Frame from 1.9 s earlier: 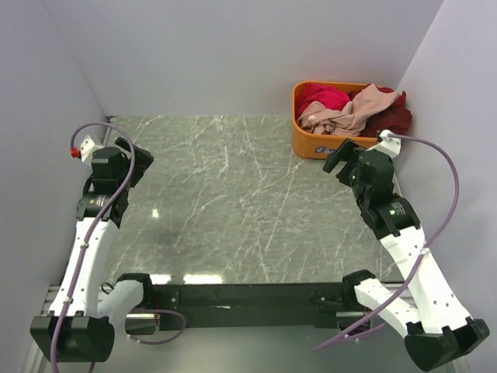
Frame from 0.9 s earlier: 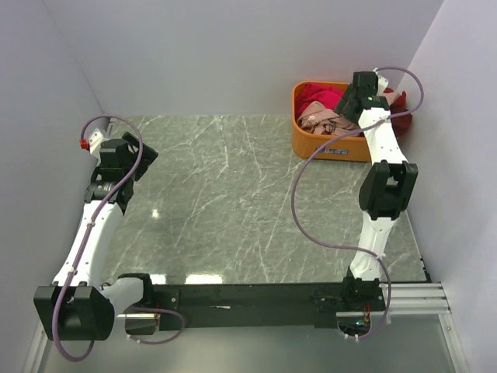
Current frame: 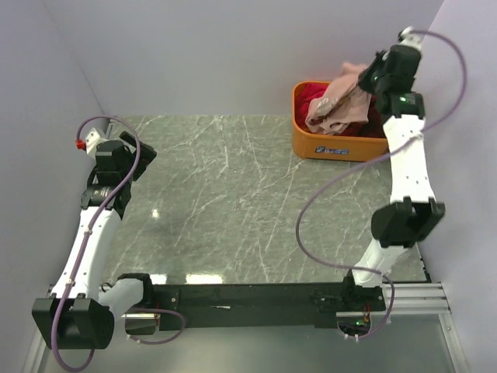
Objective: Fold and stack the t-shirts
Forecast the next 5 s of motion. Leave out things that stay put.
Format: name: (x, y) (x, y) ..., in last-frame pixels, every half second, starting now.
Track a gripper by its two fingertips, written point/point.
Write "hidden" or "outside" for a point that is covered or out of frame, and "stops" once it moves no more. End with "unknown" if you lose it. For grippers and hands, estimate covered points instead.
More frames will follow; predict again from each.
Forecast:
pink printed t-shirt: (340, 103) (278, 127) (248, 171) (248, 211) (250, 211) (249, 212) (248, 212) (237, 191) (222, 171) (199, 196) (215, 201)
robot's left gripper: (132, 168)/(151, 148) (128, 164)/(146, 143) (136, 185)/(152, 163) (157, 230)/(173, 209) (171, 227)/(180, 217) (176, 219)/(176, 219) (173, 217)/(173, 217) (160, 180)/(160, 180) (83, 133)/(83, 133) (38, 117)/(38, 117) (134, 116)/(155, 102)
robot's right gripper: (360, 75)/(360, 75) (298, 23)/(298, 23) (295, 159)/(308, 164) (291, 172)/(312, 178) (236, 174)/(255, 173) (225, 189)/(241, 186) (237, 189)/(237, 189) (258, 142)/(258, 142) (296, 113)/(296, 113) (312, 113)/(312, 113) (245, 133)/(255, 133)

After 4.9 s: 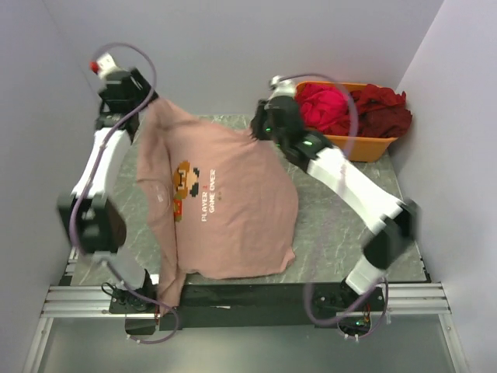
pink printed t-shirt: (215, 200) (217, 211) (217, 218) (215, 214) (211, 207) (208, 204) (208, 204) (213, 202) (217, 196) (217, 187) (217, 186)
robot's left gripper: (130, 102)/(149, 89) (132, 142)/(154, 126) (150, 194)/(169, 178) (149, 188)/(168, 173) (140, 166)/(158, 151) (132, 158)/(151, 141) (170, 195)/(189, 179) (171, 201)/(190, 185) (164, 192)/(183, 177) (169, 173)/(187, 158) (150, 205)/(167, 184)
robot's right gripper: (251, 123)/(256, 123) (244, 159)/(266, 159) (252, 196)/(272, 196) (256, 176)/(275, 178) (252, 157)/(270, 158) (246, 159)/(266, 156) (239, 224)/(258, 220) (256, 194)/(274, 197) (269, 184)/(287, 187) (271, 174)/(290, 177) (269, 174)/(289, 176)

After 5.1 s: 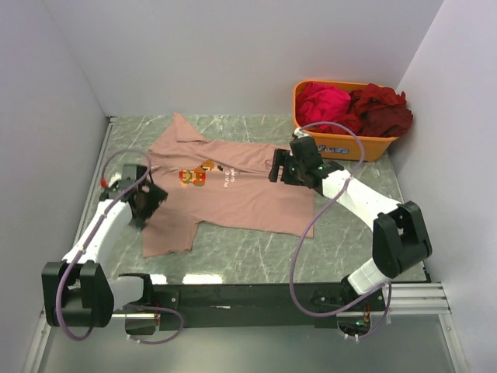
pink printed t-shirt: (217, 186) (217, 186) (217, 187) (217, 187) (217, 188) (218, 193) (219, 197) (217, 190) (217, 186) stops
robot's left gripper: (147, 223)/(163, 201) (148, 257)/(158, 239) (151, 246)/(151, 246) (145, 233)/(145, 233) (145, 230)/(145, 230) (137, 235)/(137, 235) (139, 233)/(139, 233) (155, 201)/(155, 201) (157, 180)/(157, 180) (158, 181)/(172, 161) (164, 206)/(180, 187)
robot's right gripper: (270, 176)/(290, 179) (271, 181)/(291, 184) (280, 193)/(301, 197) (300, 228)/(320, 234) (304, 235)/(311, 237) (314, 244)/(314, 244) (314, 248)/(314, 248) (314, 216)/(314, 216) (311, 199)/(311, 199) (304, 187)/(319, 192) (276, 194)/(297, 198)

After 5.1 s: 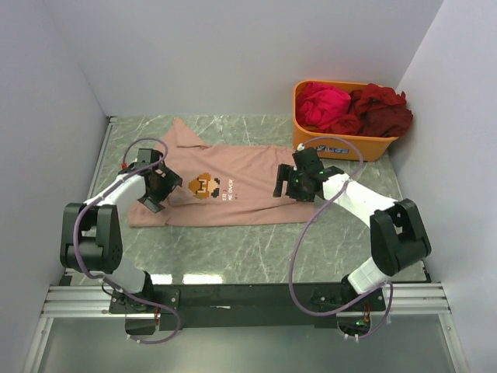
pink printed t-shirt: (217, 183) (217, 183) (219, 183) (219, 183) (219, 183) (218, 183) (217, 186) (218, 201) (218, 208) stops
robot's left gripper: (164, 206)/(180, 186) (174, 195)/(189, 176) (182, 176)/(197, 158) (172, 173)/(191, 156) (171, 181)/(189, 165) (162, 166)/(180, 150) (165, 201)/(183, 185) (156, 233)/(173, 213) (151, 197)/(168, 176) (164, 149)/(179, 135) (171, 142)/(181, 134)
robot's right gripper: (275, 195)/(296, 199) (274, 205)/(295, 208) (274, 204)/(295, 208) (276, 204)/(296, 207) (276, 202)/(296, 205) (278, 198)/(300, 201) (279, 205)/(300, 208) (280, 229)/(301, 233) (277, 196)/(300, 201) (277, 185)/(299, 189) (284, 186)/(306, 190)

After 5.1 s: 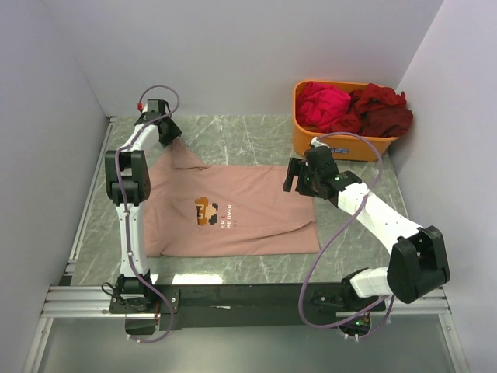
robot's left gripper: (172, 142)/(180, 136) (174, 141)/(174, 141) (171, 145)/(171, 145) (167, 148)/(167, 148) (165, 148)/(165, 148) (164, 150)/(164, 150) (163, 152)/(163, 152) (159, 153)/(159, 153) (156, 156)/(156, 156) (155, 157)/(155, 157) (149, 172)/(149, 172)
robot's right gripper: (285, 186)/(307, 190) (290, 187)/(312, 191) (292, 192)/(314, 196) (286, 168)/(307, 174) (275, 159)/(293, 165) (276, 165)/(292, 169) (280, 166)/(289, 169) (284, 168)/(289, 169) (289, 169)/(296, 170) (294, 170)/(294, 171) (296, 170)/(296, 170)

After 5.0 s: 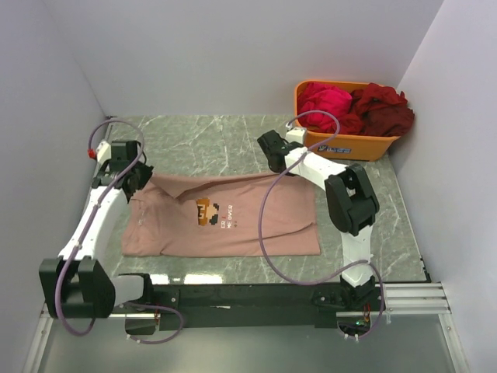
pink printed t-shirt: (220, 215) (221, 222) (221, 223) (220, 222) (222, 216) (227, 199) (225, 189) (225, 189) (225, 189) (225, 189) (224, 196)
robot's left gripper: (148, 174)/(148, 174) (140, 208)/(140, 208) (138, 239)/(147, 218) (151, 216)/(163, 191) (170, 199)/(184, 179) (212, 135)/(226, 120) (236, 131)/(251, 119) (217, 181)/(237, 171) (192, 249)/(211, 235) (204, 255)/(204, 255) (200, 257)/(200, 257)
robot's right gripper: (297, 170)/(297, 170) (298, 179)/(298, 179) (298, 206)/(306, 207) (279, 199)/(300, 204) (271, 207)/(290, 209) (244, 266)/(258, 257) (243, 241)/(258, 234) (254, 243)/(271, 240) (257, 252)/(272, 251) (257, 254)/(264, 253) (260, 265)/(260, 265)

